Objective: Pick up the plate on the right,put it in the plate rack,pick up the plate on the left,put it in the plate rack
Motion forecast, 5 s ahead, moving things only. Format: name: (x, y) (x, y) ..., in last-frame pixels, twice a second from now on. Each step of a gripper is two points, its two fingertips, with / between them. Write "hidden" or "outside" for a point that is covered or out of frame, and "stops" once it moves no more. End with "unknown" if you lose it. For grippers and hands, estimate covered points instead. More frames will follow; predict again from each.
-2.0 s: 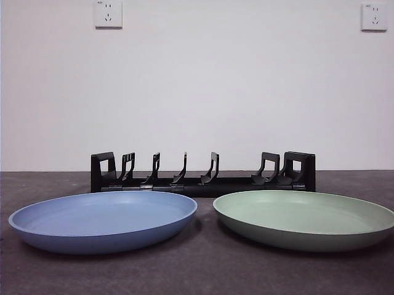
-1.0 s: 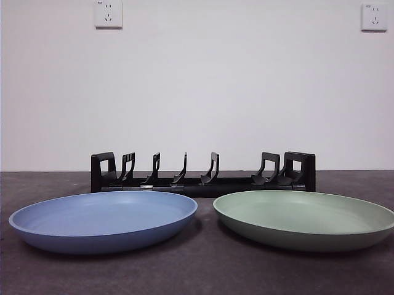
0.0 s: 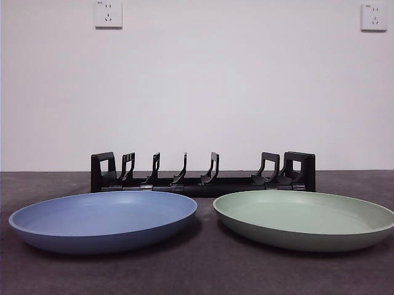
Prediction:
green plate: (304, 221) (304, 221) (304, 221) (304, 221) (304, 221) (304, 221) (303, 220) (296, 183) (287, 90) (268, 42) (250, 31)
right gripper: outside outside (367, 77)/(393, 92) (342, 142)/(393, 157) (338, 194)/(392, 208) (352, 207)/(383, 209) (358, 216)/(368, 215) (353, 177)/(361, 177) (347, 83)/(356, 84) (331, 35)/(339, 39) (313, 25)/(322, 32)
left gripper: outside outside outside outside outside outside outside outside outside (189, 38)/(196, 0) (190, 45)/(199, 9)

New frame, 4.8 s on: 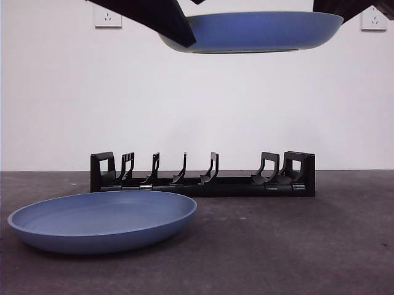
green plate: (251, 32) (247, 29) (244, 28) (238, 29) (208, 40) (160, 25) (151, 73) (148, 122) (144, 137) (146, 140) (148, 141)
right gripper: (315, 26)/(324, 31) (310, 25)/(319, 32) (304, 35)/(309, 43) (296, 28)/(304, 39) (277, 0)/(307, 10) outside outside outside outside outside (228, 28)/(272, 60)
left gripper: (191, 44)/(200, 2) (188, 47)/(196, 22) (191, 42)/(194, 31) (190, 43)/(193, 32) (199, 37)/(198, 28) outside (159, 53)/(158, 47) (160, 99)/(159, 93) (157, 120)/(157, 115) (128, 56)/(131, 51) outside

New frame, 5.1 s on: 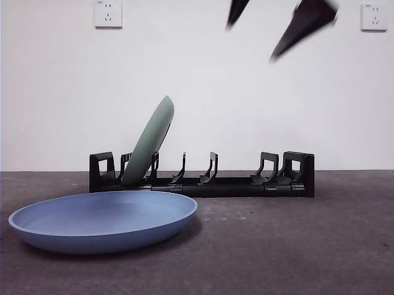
blue plate: (103, 222) (103, 222) (103, 222) (110, 201) (140, 110) (158, 50) (163, 43) (189, 52) (213, 20) (215, 64) (210, 117)
right gripper: (228, 28)/(272, 60) (159, 161)/(206, 183) (171, 202)/(203, 209) (190, 195)/(201, 198) (218, 105)/(228, 110) (235, 55)/(243, 62) (239, 56)/(244, 65) (248, 27)/(261, 45) outside outside outside
left gripper: outside outside outside outside outside (92, 70)/(126, 38) (115, 65)/(125, 40) (147, 56)/(149, 40) outside (227, 61)/(225, 56) (223, 108)/(224, 103)

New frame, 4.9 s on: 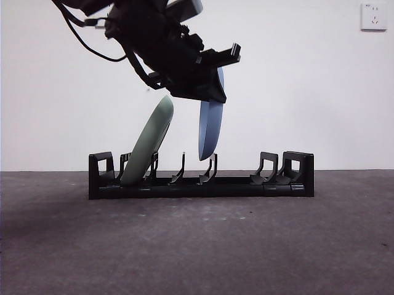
blue plate: (211, 112) (205, 136) (202, 138) (207, 142) stops
left gripper: (225, 102)/(225, 97) (218, 130)/(219, 126) (214, 139)/(215, 134) (219, 142)/(221, 137) (211, 105)/(223, 103) outside outside outside outside outside outside

